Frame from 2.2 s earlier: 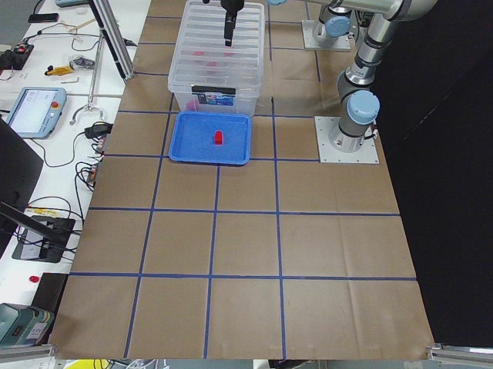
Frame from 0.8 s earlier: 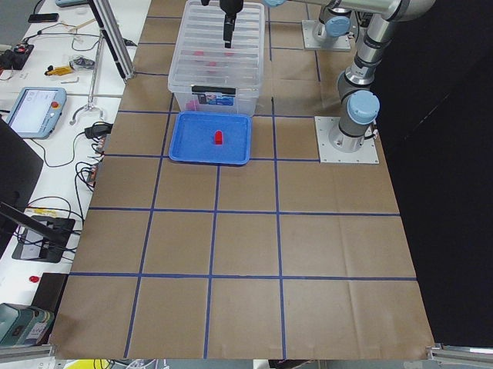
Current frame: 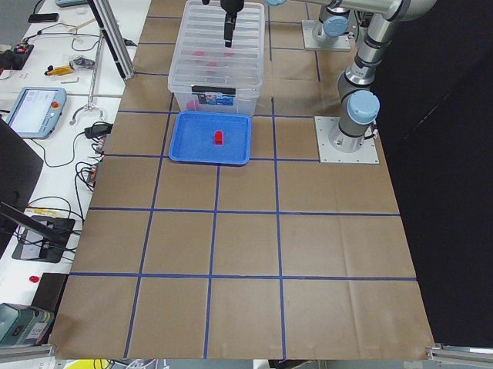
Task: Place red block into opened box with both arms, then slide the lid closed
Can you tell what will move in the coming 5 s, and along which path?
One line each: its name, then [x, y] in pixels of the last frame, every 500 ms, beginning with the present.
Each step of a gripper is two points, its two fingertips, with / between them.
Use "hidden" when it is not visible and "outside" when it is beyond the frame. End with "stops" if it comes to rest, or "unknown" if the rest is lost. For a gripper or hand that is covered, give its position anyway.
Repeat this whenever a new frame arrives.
clear ribbed box lid: [220, 43] [220, 43] [220, 42] [221, 41] [221, 37] [222, 30] [223, 24] [223, 19] [223, 14] [223, 10] [223, 10]
robot's left gripper: [228, 47]/[232, 31] [229, 46]/[233, 31] [229, 46]/[233, 30] [228, 46]/[233, 30] [225, 47]/[232, 31] [220, 48]/[231, 33] [218, 59]/[236, 48] [214, 83]/[236, 78] [212, 109]/[233, 108] [209, 123]/[230, 123] [210, 134]/[230, 134]
robot's right gripper: outside outside [231, 3]/outside [232, 10]/[232, 0] [232, 6]/outside [231, 1]/outside outside outside outside outside outside

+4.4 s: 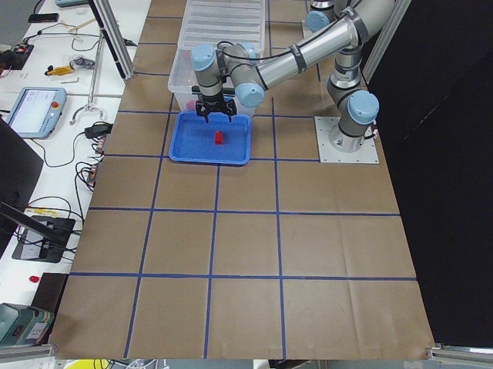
red block: [219, 138] [219, 138] [219, 138] [216, 132] [215, 123] [219, 101] [222, 82] [225, 64] [224, 73] [223, 84] [223, 88]
robot's left gripper: [209, 122]/[230, 121] [210, 133]/[229, 133] [212, 137]/[230, 137] [215, 138]/[224, 138] [211, 122]/[219, 123] [217, 102]/[226, 102] [217, 74]/[225, 75] [222, 64]/[229, 63] [220, 79]/[227, 79] [221, 87]/[228, 87] [221, 92]/[228, 92]

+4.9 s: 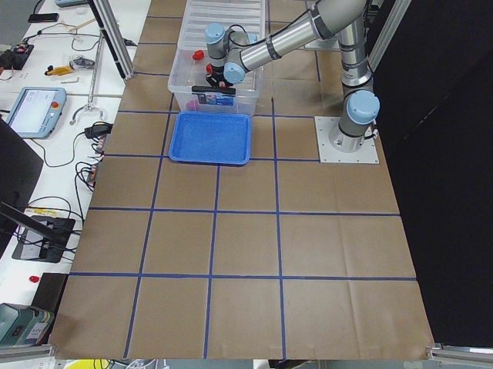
clear ribbed box lid: [223, 10] [223, 10] [223, 10] [223, 10] [223, 10] [223, 10] [223, 10] [223, 10] [223, 14] [223, 18] [222, 25]
robot's left gripper: [221, 92]/[228, 91] [217, 90]/[229, 90] [219, 69]/[238, 69] [226, 43]/[247, 39] [227, 37]/[248, 29] [228, 42]/[244, 31] [226, 43]/[235, 29] [225, 45]/[231, 30] stops

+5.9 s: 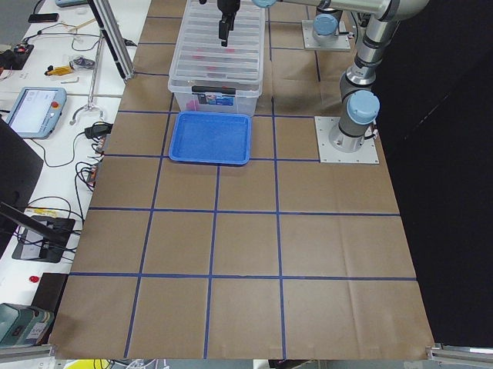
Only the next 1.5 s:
robot's right gripper: [234, 3]/outside [233, 5]/outside outside outside

